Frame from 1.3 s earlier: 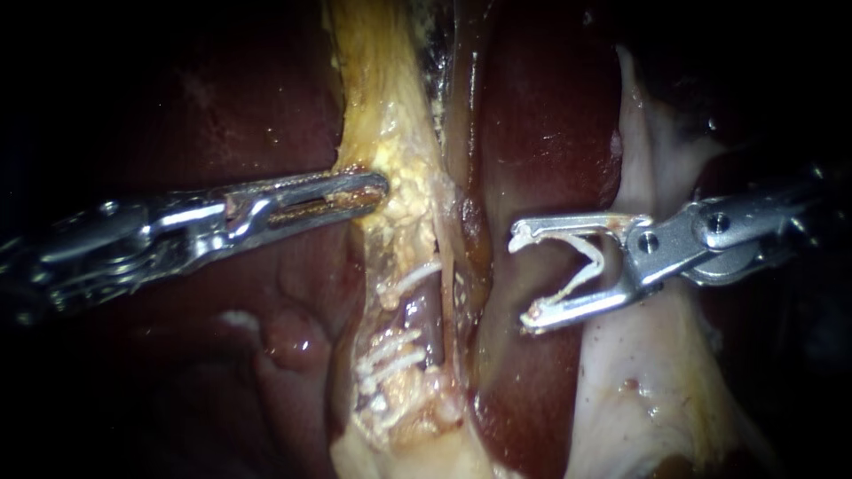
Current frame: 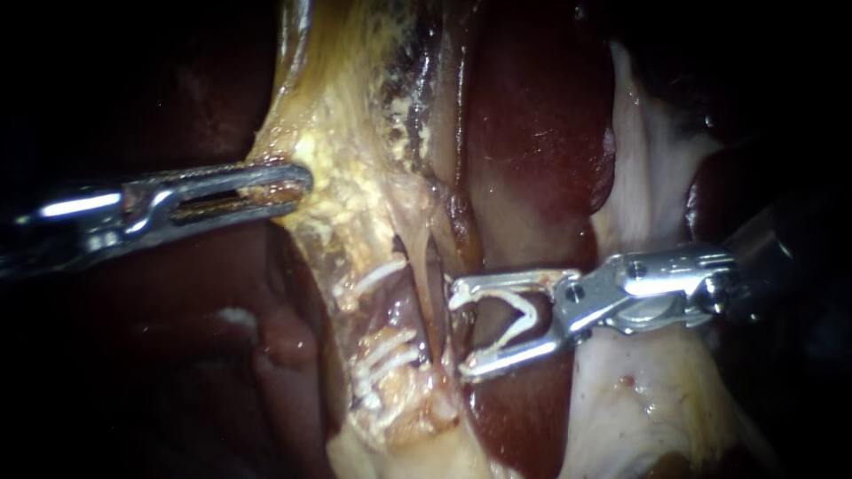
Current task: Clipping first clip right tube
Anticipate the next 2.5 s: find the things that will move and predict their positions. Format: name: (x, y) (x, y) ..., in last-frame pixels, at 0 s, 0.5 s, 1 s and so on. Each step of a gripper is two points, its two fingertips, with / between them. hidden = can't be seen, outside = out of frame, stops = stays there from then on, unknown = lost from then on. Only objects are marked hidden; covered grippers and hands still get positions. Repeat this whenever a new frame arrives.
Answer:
white surgical clip: (497, 325) (475, 326) (455, 339) (441, 355) (434, 365) (429, 373)
thin pinkish tube: (427, 301) (420, 302) (419, 304) (418, 308) stops
right gripper: (451, 286)/(462, 374) (434, 289)/(443, 373) (416, 309)/(425, 387) (403, 335)/(412, 398) (397, 353)/(405, 397) (391, 369)/(399, 397)

